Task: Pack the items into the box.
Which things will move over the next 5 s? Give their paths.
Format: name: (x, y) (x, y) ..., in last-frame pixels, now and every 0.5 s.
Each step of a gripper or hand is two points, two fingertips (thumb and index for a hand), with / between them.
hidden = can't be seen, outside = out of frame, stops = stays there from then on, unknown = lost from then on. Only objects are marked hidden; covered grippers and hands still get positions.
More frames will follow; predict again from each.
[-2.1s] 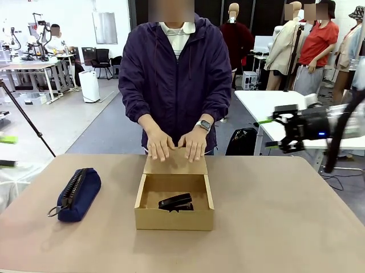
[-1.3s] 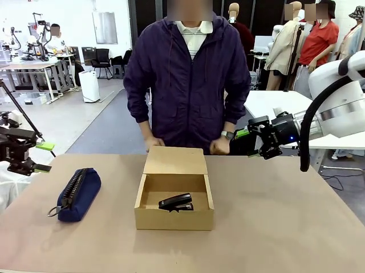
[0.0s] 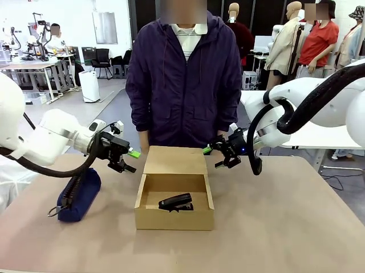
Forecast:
brown cardboard box with hinged lid: (175, 190) (175, 190) (175, 190) (175, 190) (175, 190) (175, 188) (175, 184) (175, 179) (175, 179) (175, 179) (175, 186)
robot's left gripper: (139, 158)/(135, 171) (137, 159)/(133, 173) (146, 157)/(140, 172) (158, 153)/(152, 168) (157, 154)/(152, 165) (157, 149)/(154, 158) (158, 147)/(157, 154) (158, 149)/(156, 155) (158, 146)/(156, 151) (151, 143)/(151, 143) (153, 160)/(154, 154)
robot's right gripper: (216, 166)/(205, 151) (214, 165)/(203, 151) (208, 167)/(199, 152) (204, 168)/(196, 152) (200, 166)/(195, 153) (199, 164)/(195, 154) (202, 153)/(199, 145) (203, 154)/(200, 147) (201, 155)/(199, 149) (200, 149)/(199, 149) (198, 152)/(199, 157)

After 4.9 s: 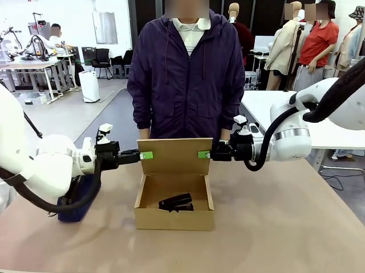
brown cardboard box with hinged lid: (175, 185) (175, 192) (175, 200) stops
hand on the left: (151, 153)/(148, 160) (154, 155)/(150, 162) (155, 155)/(151, 163) (155, 155)/(151, 163) (155, 155)/(151, 163) (155, 155)/(151, 163) (156, 155)/(152, 163) (156, 155)/(152, 163) (158, 154)/(154, 162) (168, 145)/(164, 149) (160, 174)/(151, 184)
hand on the right: (217, 153)/(220, 160) (215, 154)/(218, 162) (214, 155)/(218, 163) (215, 155)/(219, 163) (215, 155)/(219, 163) (216, 155)/(219, 163) (216, 155)/(219, 163) (216, 155)/(220, 163) (214, 154)/(218, 161) (203, 144)/(206, 149) (196, 173)/(199, 185)
robot's left gripper: (153, 156)/(154, 152) (151, 172)/(152, 162) (140, 177)/(141, 163) (110, 163)/(106, 151) (143, 167)/(141, 151) (159, 197)/(160, 177) (157, 201)/(158, 183) (139, 176)/(141, 165) (82, 157)/(87, 166) (76, 153)/(82, 165) (77, 154)/(83, 165)
robot's right gripper: (198, 150)/(199, 154) (197, 158)/(198, 165) (210, 166)/(213, 177) (239, 161)/(238, 170) (203, 161)/(201, 175) (196, 185)/(194, 201) (196, 184)/(194, 200) (212, 164)/(212, 167) (258, 165)/(262, 150) (262, 166)/(266, 150) (261, 166)/(266, 150)

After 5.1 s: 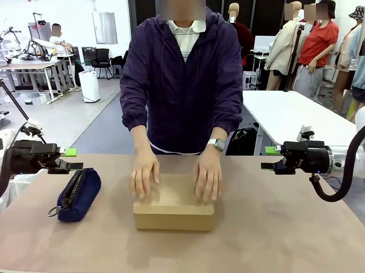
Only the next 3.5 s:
hand on the left: (157, 182)/(147, 194) (155, 202)/(149, 209) (155, 201)/(150, 208) (154, 191)/(148, 200) (147, 160)/(143, 168) (139, 155)/(136, 163) stops
hand on the right: (195, 180)/(198, 195) (195, 202)/(197, 212) (195, 199)/(197, 209) (192, 188)/(200, 201) (207, 160)/(211, 169) (208, 157)/(211, 164) stops

